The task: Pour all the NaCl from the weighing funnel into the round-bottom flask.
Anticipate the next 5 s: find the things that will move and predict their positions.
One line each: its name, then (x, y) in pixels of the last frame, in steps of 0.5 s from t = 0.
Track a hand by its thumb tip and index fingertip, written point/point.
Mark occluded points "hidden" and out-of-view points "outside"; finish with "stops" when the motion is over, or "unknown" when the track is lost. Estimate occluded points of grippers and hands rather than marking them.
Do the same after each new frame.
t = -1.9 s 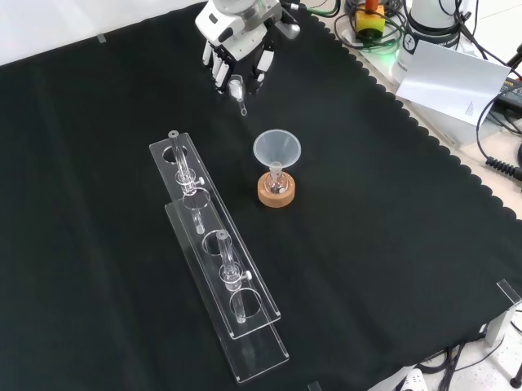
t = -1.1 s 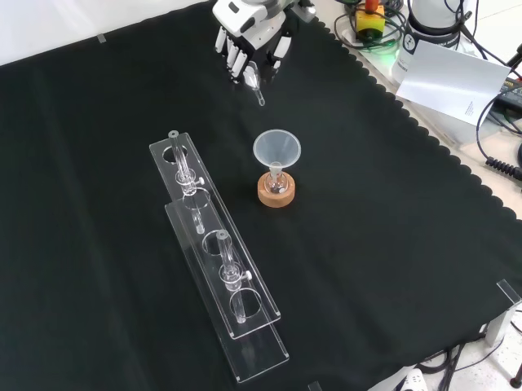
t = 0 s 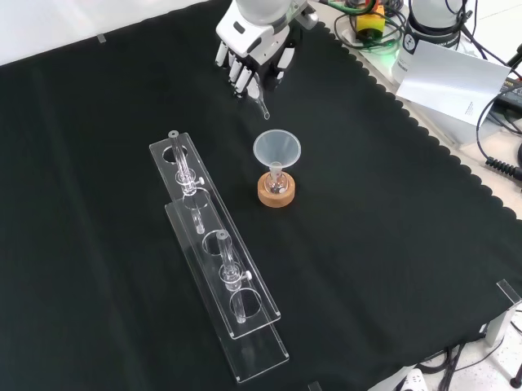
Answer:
glass weighing funnel: (257, 94) (263, 99) (273, 108) (261, 103) (259, 102) (260, 102) (262, 105) (262, 107) stops
white five-fingered robot hand: (272, 86)/(240, 95) (278, 90)/(246, 100) (286, 99)/(255, 111) (275, 94)/(244, 104) (273, 93)/(241, 104) (274, 94)/(242, 106) (275, 96)/(244, 109) (275, 97)/(244, 111) stops

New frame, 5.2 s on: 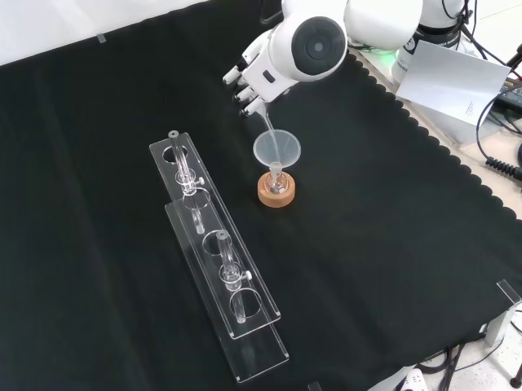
glass weighing funnel: (263, 110) (264, 111) (267, 113) (268, 114) (269, 116) (272, 118) (274, 119) (272, 119) (273, 119) (273, 118) (272, 112)
white five-fingered robot hand: (274, 99)/(244, 115) (275, 101)/(247, 118) (277, 102)/(250, 121) (277, 102)/(252, 123) (277, 103)/(254, 124) (278, 104)/(259, 127) (279, 106)/(263, 128) (279, 105)/(263, 128) (279, 105)/(263, 128) (280, 104)/(264, 127) (279, 99)/(262, 121)

